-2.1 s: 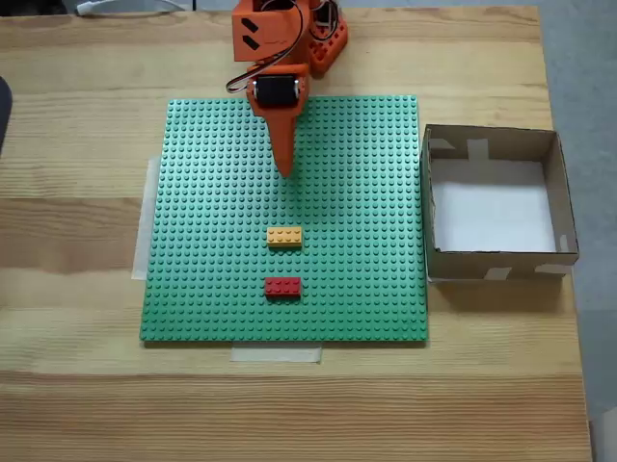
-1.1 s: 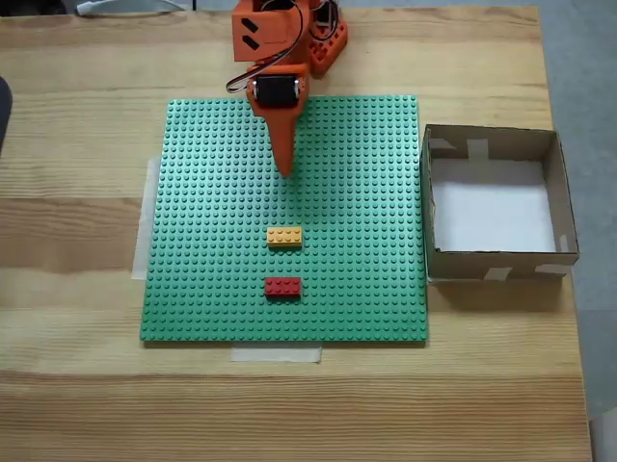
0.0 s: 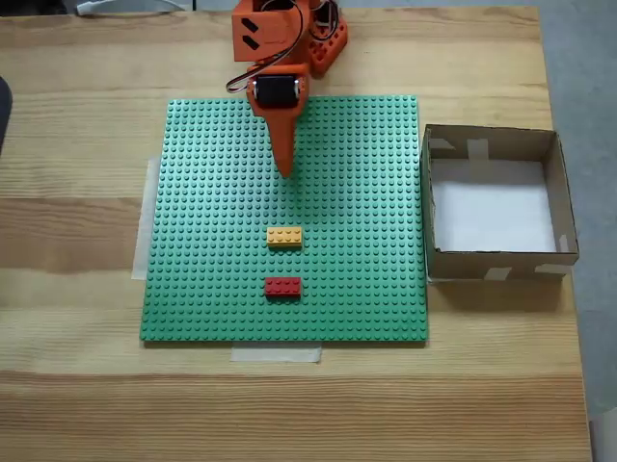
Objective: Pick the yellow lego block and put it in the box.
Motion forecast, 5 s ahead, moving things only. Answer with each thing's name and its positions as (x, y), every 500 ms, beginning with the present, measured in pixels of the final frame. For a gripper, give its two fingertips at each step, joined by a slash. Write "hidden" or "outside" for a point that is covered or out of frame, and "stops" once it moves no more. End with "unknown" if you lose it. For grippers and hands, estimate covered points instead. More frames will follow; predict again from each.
orange robot gripper: (285, 175)/(285, 172) (285, 175)/(285, 172) (286, 175)/(286, 172) (289, 175)/(289, 172) (286, 172)/(286, 169) (282, 192)/(282, 183) (279, 228)/(279, 211) (286, 254)/(285, 233) (293, 271)/(291, 243) (284, 270)/(283, 240) (282, 262)/(281, 233)

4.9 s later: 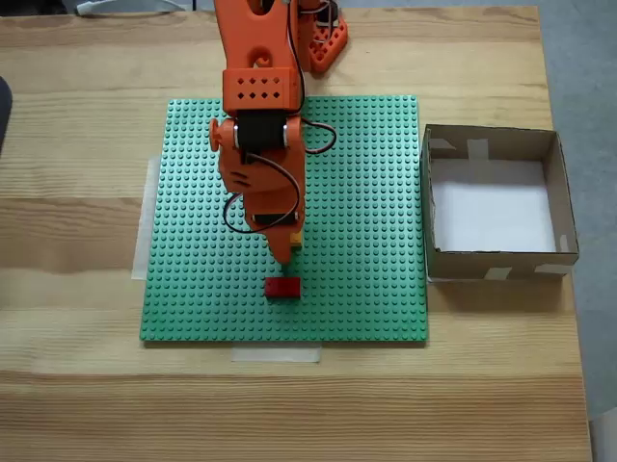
yellow lego block: (284, 237) (284, 237) (285, 236) (285, 236) (285, 235) (293, 228) (327, 214) (395, 180) (485, 126) (541, 131) (551, 161)
orange robot gripper: (283, 263)/(282, 234) (275, 257)/(275, 229) (276, 254)/(276, 228) (277, 251)/(277, 228) (278, 247)/(278, 226) (286, 241)/(286, 219) (320, 227)/(319, 207) (390, 192)/(385, 174) (483, 139)/(472, 123) (544, 145)/(530, 128) (554, 176)/(540, 159)

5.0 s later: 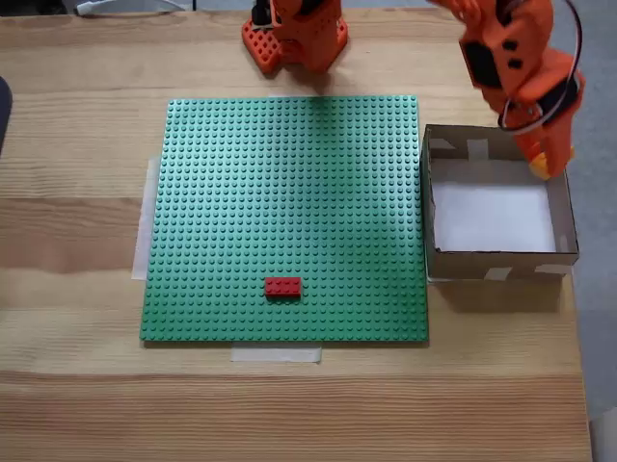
yellow lego block: (551, 161) (533, 177) (508, 197) (500, 205) (498, 211) (496, 217) stops
orange robot gripper: (554, 176)/(540, 159) (537, 192)/(523, 174) (511, 212)/(499, 194) (502, 219)/(492, 201) (504, 224)/(491, 203) (514, 226)/(496, 203) (527, 216)/(508, 201) (504, 217)/(490, 204) (430, 231)/(424, 220) (367, 204)/(364, 197) (305, 177)/(304, 173)

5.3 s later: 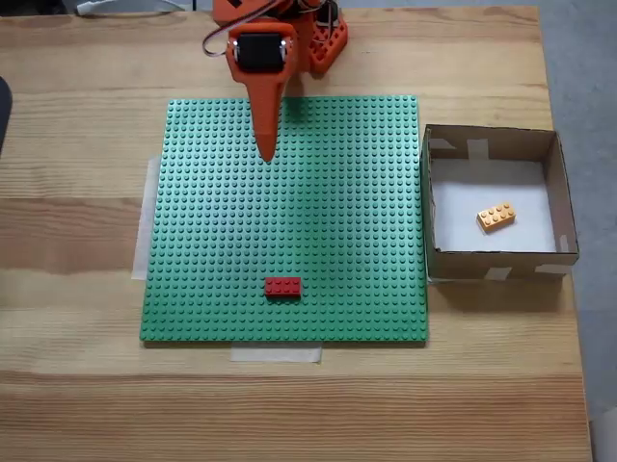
orange robot gripper: (267, 161)/(268, 159) (274, 167)/(275, 165) (279, 168)/(279, 166) stops

